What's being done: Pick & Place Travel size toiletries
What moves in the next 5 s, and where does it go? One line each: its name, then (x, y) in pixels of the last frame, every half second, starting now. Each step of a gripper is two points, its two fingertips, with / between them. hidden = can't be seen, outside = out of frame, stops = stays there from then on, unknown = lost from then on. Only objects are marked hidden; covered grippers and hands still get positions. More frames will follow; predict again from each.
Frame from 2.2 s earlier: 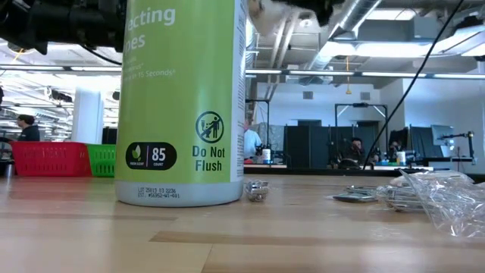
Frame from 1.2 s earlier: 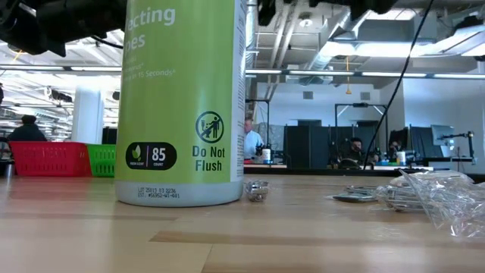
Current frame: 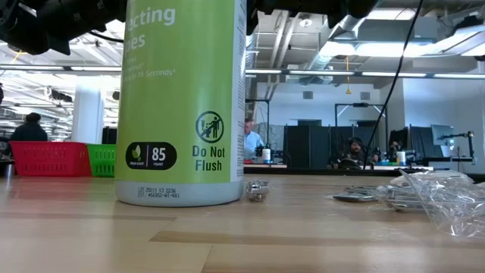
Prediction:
robot's left gripper: outside outside outside (188, 12)/(188, 12) (186, 56)/(186, 56) (170, 90)/(170, 90) (151, 113)/(151, 113) (148, 117)/(148, 117) (148, 133)/(148, 133) (152, 137)/(152, 137) (147, 136)/(153, 136)
robot's right gripper: outside outside outside (240, 12)/(236, 30) (249, 23)/(245, 40) (250, 15)/(245, 31) (249, 19)/(245, 32) (247, 16)/(243, 29) stops

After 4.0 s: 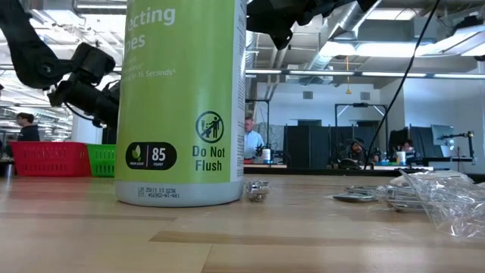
metal nail clipper: (368, 191) (368, 191) (368, 191) (368, 191) (368, 191) (368, 191) (368, 191) (368, 191) (349, 162) (324, 125) (290, 93)
robot's left gripper: (148, 133)/(148, 133) (152, 137)/(152, 137) (147, 136)/(153, 136) (147, 109)/(157, 108) (171, 94)/(174, 88) (177, 87)/(176, 79) (177, 88)/(177, 80) (177, 89)/(177, 81) (177, 89)/(177, 82) (177, 88)/(177, 81) (182, 67)/(181, 58)
robot's right gripper: (245, 14)/(242, 26) (245, 15)/(242, 26) (245, 15)/(242, 26) (254, 27)/(251, 40) (299, 61)/(294, 74) (371, 139)/(366, 149) (407, 149)/(403, 163) (416, 201)/(413, 205) (419, 212)/(419, 212) (364, 137)/(364, 138) (278, 93)/(279, 94)

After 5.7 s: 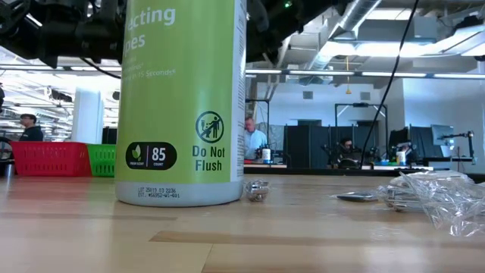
robot's left gripper: (183, 53)/(182, 43) (189, 47)/(188, 36) (212, 47)/(212, 37) (218, 39)/(218, 35) (218, 37)/(218, 37) (208, 50)/(208, 50) (162, 78)/(162, 78) (134, 101)/(134, 101) (105, 121)/(106, 121) (101, 127)/(102, 127) (99, 127)/(105, 127)
robot's right gripper: (220, 63)/(221, 64) (213, 53)/(215, 55) (214, 55)/(216, 57) (216, 58)/(217, 59) (214, 56)/(218, 59) (225, 75)/(231, 80) (231, 83)/(236, 86) (237, 90)/(241, 92) stops

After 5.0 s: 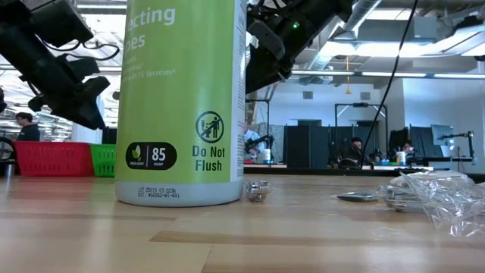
long wrapped nail file: (368, 196) (368, 196) (368, 196) (368, 196) (368, 196) (362, 195) (352, 192) (339, 189) (327, 187) (315, 184) (311, 184)
robot's left gripper: (99, 127)/(105, 127) (123, 111)/(128, 109) (129, 104)/(133, 101) (132, 101)/(136, 98) (134, 98)/(138, 94) stops
robot's right gripper: (239, 91)/(243, 93) (263, 112)/(266, 114) (301, 129)/(302, 131) (380, 133)/(373, 138) (413, 179)/(401, 178) (409, 200)/(397, 196) (389, 196)/(380, 190) (374, 193)/(372, 192) (358, 172)/(358, 172) (315, 117)/(315, 117) (313, 129)/(312, 129)

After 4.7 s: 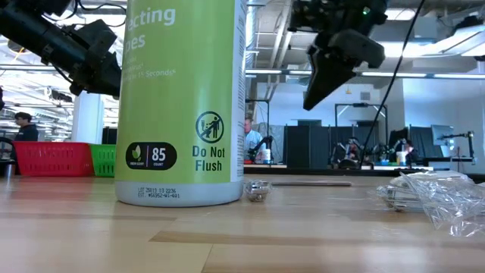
long wrapped nail file: (311, 184) (311, 184) (311, 184) (311, 184) (309, 172) (307, 160) (289, 122) (259, 67) (236, 33) hidden hidden
robot's left gripper: (136, 95)/(140, 92) (137, 95)/(141, 91) (137, 95)/(141, 91) (137, 95)/(141, 92) (139, 101)/(143, 98) (142, 98)/(146, 95) (160, 85)/(163, 81) (192, 74)/(194, 69) (205, 49)/(205, 41) (216, 34)/(215, 23) (217, 23)/(217, 21)
robot's right gripper: (306, 108)/(306, 108) (320, 144)/(318, 144) (325, 159)/(320, 156) (331, 195)/(322, 188) (328, 197)/(324, 194) (318, 168)/(318, 168) (298, 118)/(298, 118) (263, 59)/(263, 59) (241, 29)/(241, 29) (228, 33)/(228, 33) (225, 39)/(225, 39)

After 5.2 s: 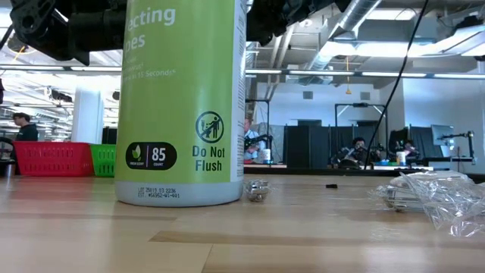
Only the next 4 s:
robot's left gripper: (217, 22)/(217, 22) (208, 43)/(208, 43) (170, 72)/(170, 72) (154, 104)/(154, 104) (150, 117)/(150, 118) (150, 117)/(152, 120) (149, 116)/(154, 120) (152, 115)/(157, 117) (155, 110)/(160, 111)
robot's right gripper: (226, 40)/(226, 40) (239, 63)/(240, 65) (250, 76)/(251, 79) (257, 83)/(258, 85) (270, 99)/(270, 101) (299, 129)/(300, 129) (309, 132)/(312, 131) (287, 112)/(289, 114) (340, 151)/(333, 153)

